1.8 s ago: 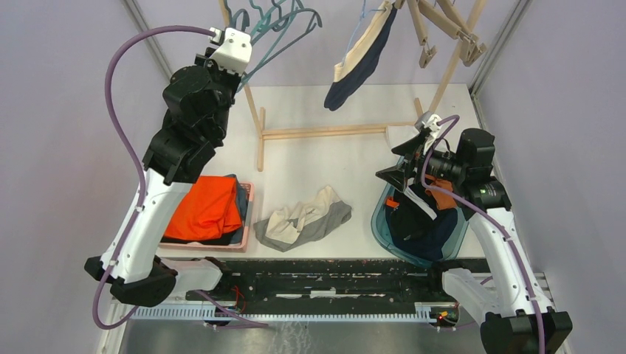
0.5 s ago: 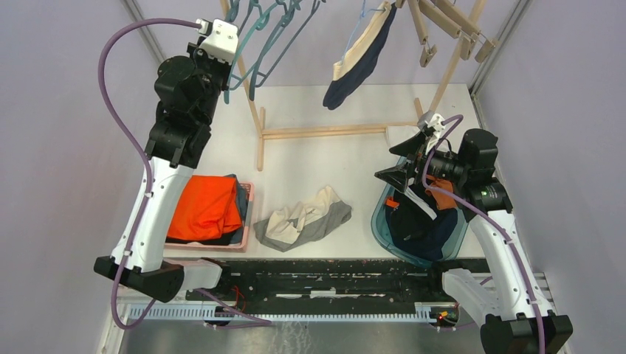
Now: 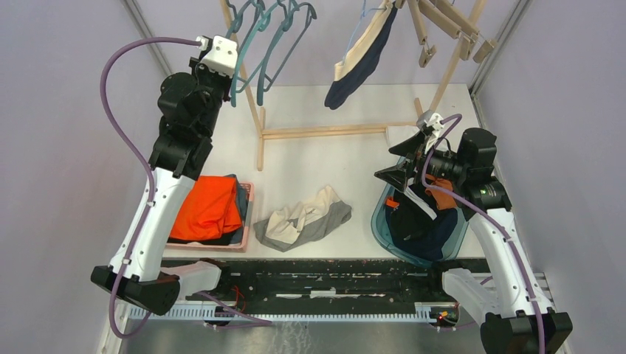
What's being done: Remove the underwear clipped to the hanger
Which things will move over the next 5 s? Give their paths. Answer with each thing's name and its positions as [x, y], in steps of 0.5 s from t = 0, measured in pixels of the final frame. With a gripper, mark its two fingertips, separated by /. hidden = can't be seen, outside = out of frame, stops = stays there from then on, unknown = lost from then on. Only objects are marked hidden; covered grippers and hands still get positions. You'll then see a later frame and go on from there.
grey underwear with cream waistband: [302, 220] [302, 220] [302, 220] [302, 220] [302, 220] [302, 220] [302, 220] [302, 220] [303, 220] [304, 216] [327, 205]
turquoise plastic hanger: [252, 47] [254, 49] [259, 50] [266, 52] [260, 51] [255, 51] [252, 51] [250, 51] [251, 50] [256, 50] [258, 49]
robot's left gripper: [220, 60]/[223, 61] [222, 56]/[225, 57] [225, 54]/[228, 55] [232, 59]/[235, 59] [220, 59]/[240, 66] [198, 81]/[232, 93] [244, 166]/[262, 190] [281, 209]/[284, 236] [286, 227]/[286, 238] [290, 214]/[290, 214] [321, 177]/[321, 177]
robot's right gripper: [376, 172]/[389, 150] [376, 172]/[389, 150] [376, 172]/[389, 150] [376, 172]/[389, 150] [376, 172]/[389, 150] [376, 172]/[389, 150] [376, 173]/[389, 152] [377, 172]/[391, 151] [377, 172]/[391, 150] [377, 172]/[391, 150] [363, 180]/[372, 157]

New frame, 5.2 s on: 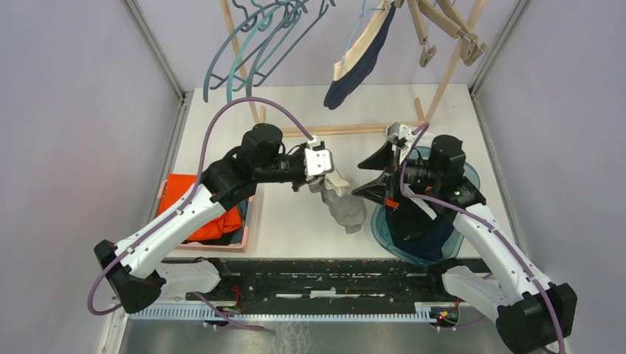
grey underwear with cream waistband: [339, 200] [353, 188] [367, 176] [384, 171] [415, 196] [425, 212] stops
robot's left gripper: [331, 173]/[331, 173] [344, 167]/[344, 167] [338, 165]/[340, 173] [298, 130]/[316, 159] [287, 126]/[308, 153] [285, 128]/[306, 154] [288, 125]/[309, 150] [310, 96]/[330, 116] [331, 73]/[346, 82] [339, 79]/[341, 80] [333, 74]/[333, 74]
robot's right gripper: [353, 190]/[358, 166] [339, 197]/[340, 180] [348, 184]/[348, 184] [387, 159]/[387, 159] [422, 181]/[422, 181] [412, 211]/[416, 208] [408, 219]/[426, 201] [394, 198]/[412, 178] [390, 209]/[406, 189] stops

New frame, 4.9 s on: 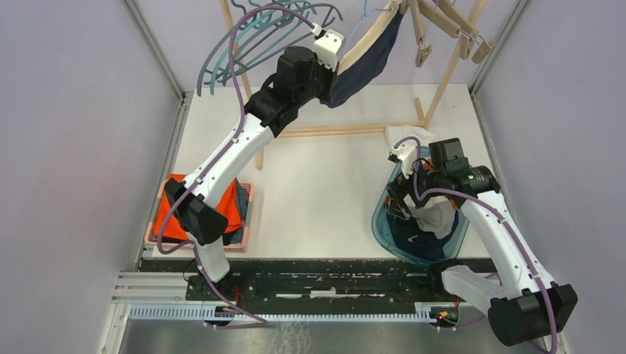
navy underwear with cream waistband: [365, 59] [354, 57] [349, 60] [349, 58] [349, 58] [354, 54] [349, 52] [342, 50] [343, 61] [336, 101] [330, 143]
light blue wire hanger: [363, 35] [351, 35] [344, 37] [343, 35] [343, 34] [348, 31] [343, 31] [334, 31] [335, 41] [335, 80] [337, 120]
robot's left gripper: [337, 78]/[337, 78] [327, 76]/[327, 76] [320, 76]/[320, 76] [323, 78]/[323, 78] [321, 76]/[321, 76] [327, 73]/[327, 73] [324, 72]/[324, 72] [320, 73]/[320, 73] [319, 83]/[319, 83] [304, 103]/[304, 103] [298, 149]/[298, 149]
robot's right gripper: [389, 210]/[405, 190] [389, 209]/[405, 190] [388, 209]/[404, 189] [388, 209]/[404, 190] [388, 209]/[404, 190] [388, 209]/[404, 190] [388, 209]/[404, 190] [388, 211]/[404, 192] [389, 210]/[405, 192] [388, 207]/[404, 189] [388, 183]/[402, 158]

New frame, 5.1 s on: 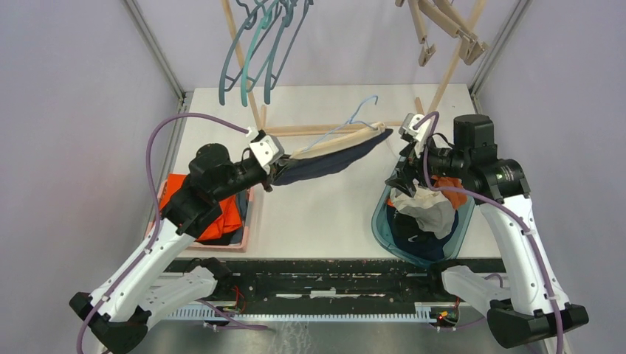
navy underwear with cream waistband: [331, 156] [336, 179] [347, 194] [355, 197] [358, 201] [349, 198] [333, 188] stops
light blue wire hanger: [341, 135] [350, 157] [358, 169] [362, 176] [363, 180] [357, 176] [343, 170] [338, 171] stops
robot's left gripper: [297, 159]/[297, 159] [303, 176]/[303, 176] [307, 183]/[307, 183] [308, 181]/[309, 186] [313, 183]/[314, 189] [314, 191]/[314, 191] [298, 186]/[298, 186] [290, 188]/[290, 188] [289, 187]/[289, 187] stops
robot's right gripper: [386, 180]/[400, 153] [381, 167]/[392, 144] [379, 177]/[381, 170] [383, 181]/[383, 181] [382, 185]/[382, 185] [381, 184]/[383, 175] [388, 189]/[400, 163] [401, 185]/[412, 165] [401, 176]/[402, 176] [404, 173]/[404, 173] [406, 174]/[406, 174]

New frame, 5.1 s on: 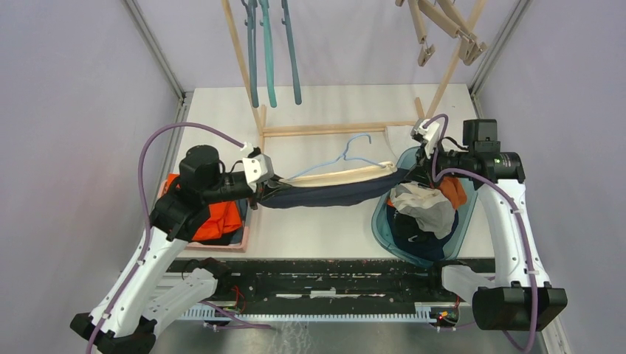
navy underwear with cream waistband: [334, 187] [327, 186] [330, 188] [329, 191] [329, 190] [333, 189] [339, 190] [344, 191] [343, 188] [335, 178] [319, 181]
light blue wire hanger: [340, 167] [334, 167] [337, 171] [339, 174] [339, 172] [342, 171] [345, 168] [349, 163] [352, 152] [353, 137] [346, 144]
robot's left gripper: [290, 183]/[290, 183] [287, 185]/[287, 185] [288, 186]/[288, 186] [290, 188]/[290, 188] [290, 187]/[290, 187] [290, 184]/[290, 184] [294, 184]/[294, 184] [297, 182]/[297, 182] [302, 172]/[302, 172] [305, 160]/[305, 160] [297, 165]/[297, 165]
robot's right gripper: [408, 174]/[408, 174] [428, 175]/[429, 174] [412, 176]/[420, 158] [388, 183]/[390, 169] [390, 170]/[390, 170] [408, 169]/[408, 169] [418, 173]/[418, 173] [420, 180]/[420, 180] [417, 181]/[417, 181] [392, 183]/[393, 182] [397, 184]/[412, 161]

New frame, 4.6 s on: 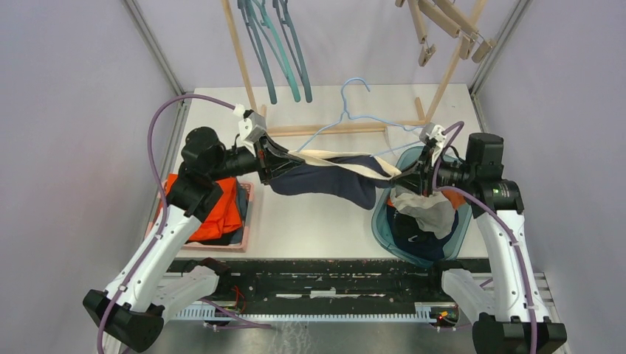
navy underwear with cream waistband: [333, 176] [316, 182] [304, 195] [291, 207] [289, 214] [294, 216] [294, 217] [291, 218] [287, 213] [285, 208] [286, 206]
light blue wire hanger: [353, 134] [344, 147] [349, 159] [353, 172] [357, 179] [360, 182] [364, 182] [368, 181] [369, 177] stops
robot's left gripper: [304, 159]/[304, 159] [296, 169]/[296, 169] [300, 178]/[300, 178] [301, 184]/[301, 184] [300, 189]/[300, 189] [299, 190]/[299, 190] [295, 193]/[295, 194] [292, 193]/[292, 194] [284, 186]/[284, 187] stops
robot's right gripper: [392, 179]/[393, 176] [400, 182]/[416, 157] [380, 170]/[389, 145] [367, 167]/[367, 167] [372, 172]/[372, 172] [378, 174]/[378, 174] [386, 172]/[386, 172] [390, 171]/[390, 171] [394, 167]/[394, 167] [395, 162]/[395, 162] [396, 161]/[396, 161]

